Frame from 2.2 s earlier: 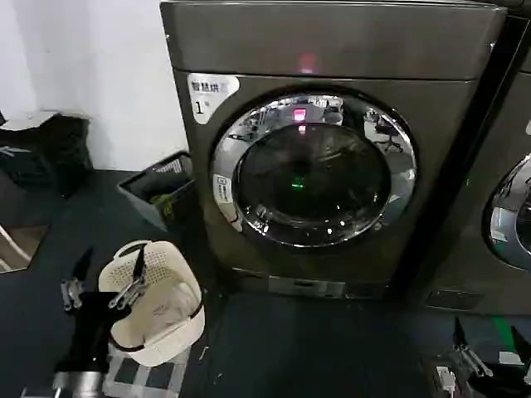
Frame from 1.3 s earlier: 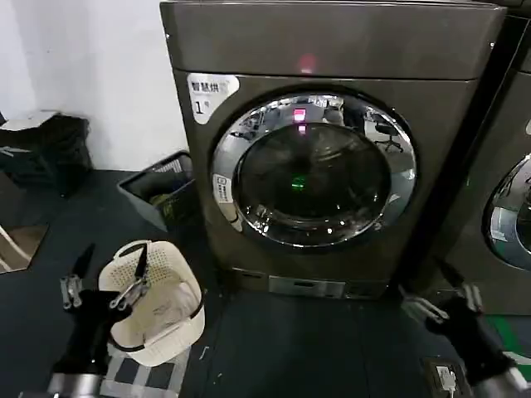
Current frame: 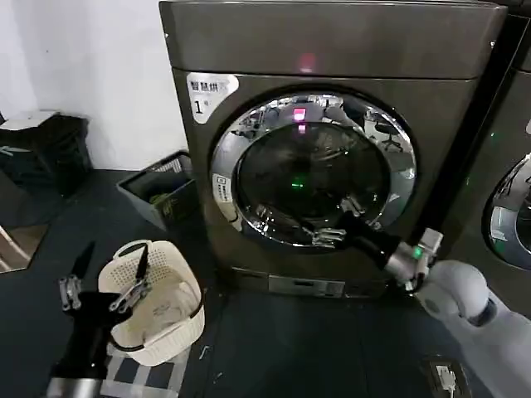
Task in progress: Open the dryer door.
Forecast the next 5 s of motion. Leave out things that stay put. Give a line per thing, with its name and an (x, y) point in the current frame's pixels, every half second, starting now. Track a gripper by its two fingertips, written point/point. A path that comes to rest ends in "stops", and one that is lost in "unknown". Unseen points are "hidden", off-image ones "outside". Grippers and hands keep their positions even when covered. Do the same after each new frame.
robot's right gripper: (273, 210)/(295, 186) (253, 202)/(274, 178) (241, 199)/(261, 176) (233, 199)/(252, 176) (218, 199)/(239, 177) (208, 197)/(229, 175) (205, 194)/(226, 174) (201, 194)/(221, 174) (194, 196)/(215, 177) (193, 201)/(212, 181) (195, 221)/(209, 197)

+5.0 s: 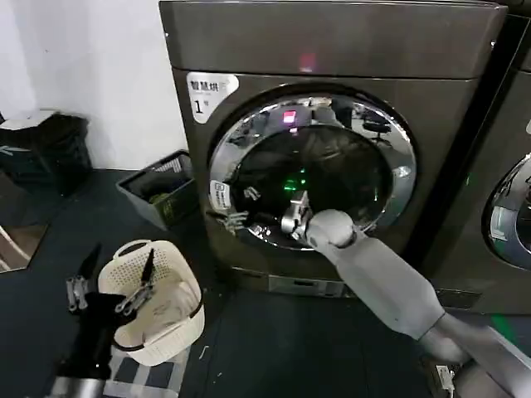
round glass dryer door: (313, 172) (310, 185) (308, 198) (319, 222) (323, 228) (319, 219) (322, 222) (331, 234) (355, 256) (390, 266) (419, 269)
robot's left gripper: (93, 257)/(142, 260) (97, 250)/(141, 255) (104, 229)/(143, 243) (134, 211)/(167, 230) (175, 203)/(201, 228) (214, 209)/(236, 239) (225, 210)/(246, 241) (250, 213)/(270, 247) (270, 222)/(290, 260) (305, 233)/(323, 274) (346, 235)/(363, 275)
robot's right gripper: (195, 221)/(209, 197) (204, 254)/(207, 224) (224, 297)/(216, 259) (260, 345)/(239, 299) (265, 342)/(244, 295) (277, 305)/(263, 265) (292, 299)/(280, 261) (362, 300)/(354, 260) (436, 315)/(438, 273) outside outside

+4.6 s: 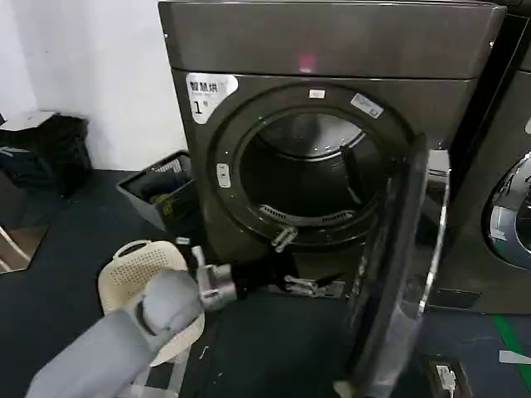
round glass dryer door: (397, 267) (425, 269) (440, 264) (456, 258) (471, 252) (476, 245) stops
robot's left gripper: (312, 234)/(330, 274) (354, 236)/(371, 277) (388, 239)/(404, 281) (422, 238)/(440, 279) (455, 237)/(475, 277) (473, 237)/(496, 277) (476, 251)/(499, 292) (430, 258)/(455, 304) (296, 243)/(319, 276) (175, 255)/(201, 273) (113, 258)/(139, 276)

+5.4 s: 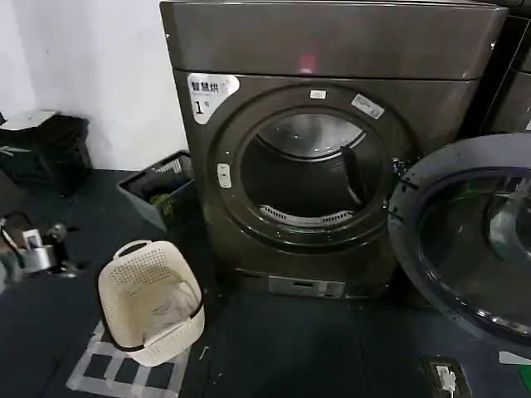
robot's left gripper: (75, 248)/(90, 275) (49, 237)/(40, 268) (62, 257)/(40, 282) (75, 257)/(51, 278) (92, 239)/(69, 258) (88, 228)/(62, 245) (93, 261)/(67, 281) (119, 288)/(91, 308) (120, 295)/(91, 314) stops

